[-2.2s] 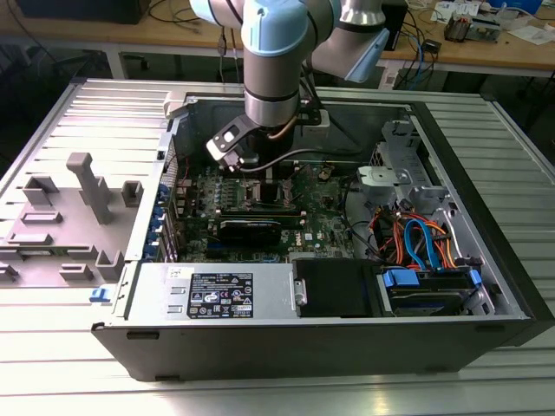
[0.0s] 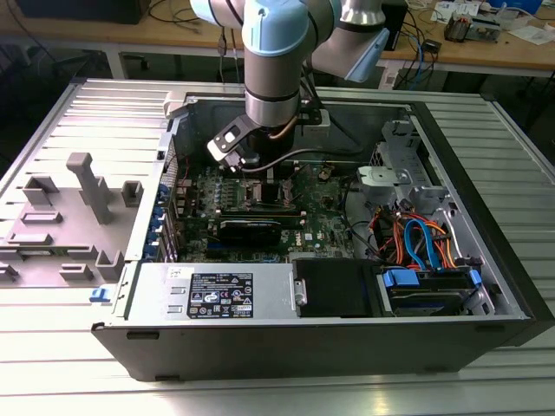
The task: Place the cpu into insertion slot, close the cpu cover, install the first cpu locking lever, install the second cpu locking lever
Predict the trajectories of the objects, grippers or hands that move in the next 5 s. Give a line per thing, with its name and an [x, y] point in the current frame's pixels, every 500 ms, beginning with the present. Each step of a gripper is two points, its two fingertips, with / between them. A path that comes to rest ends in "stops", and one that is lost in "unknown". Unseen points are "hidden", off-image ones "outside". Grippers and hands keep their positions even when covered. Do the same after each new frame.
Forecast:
gripper: [268, 204]/[268, 186] [268, 204]/[268, 186] [268, 205]/[268, 186] [268, 206]/[268, 184] [268, 206]/[268, 183] [268, 203]/[268, 180] [268, 199]/[268, 176] [268, 194]/[268, 178] [268, 190]/[268, 183] stops

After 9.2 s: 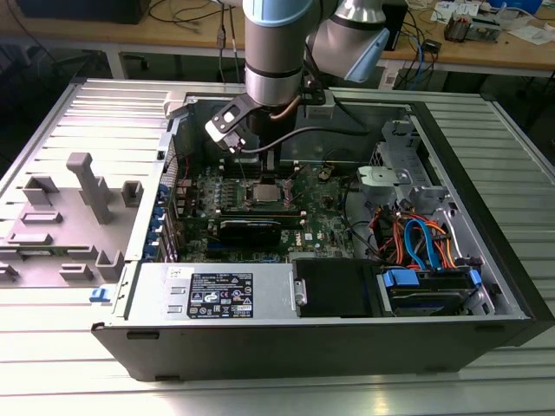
gripper: [268, 182]/[268, 182] [268, 182]/[268, 182] [268, 182]/[268, 181] [268, 181]/[268, 181] [268, 180]/[268, 180] [268, 179]/[268, 179] [268, 178]/[268, 177] [268, 176]/[268, 176] [268, 174]/[268, 174] stops

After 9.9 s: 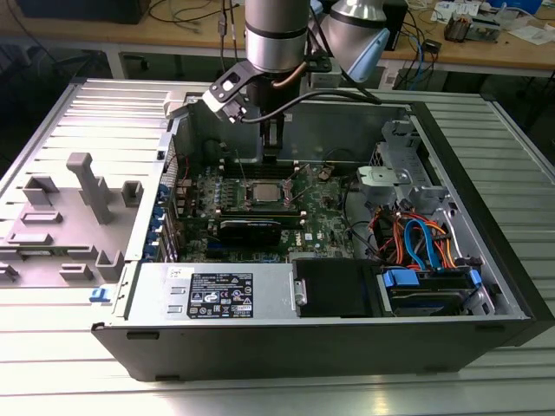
gripper: [269, 162]/[269, 162] [269, 161]/[269, 161] [269, 159]/[269, 159] [269, 159]/[269, 159] [270, 160]/[270, 159] [272, 160]/[272, 159] [278, 160]/[278, 159] stops

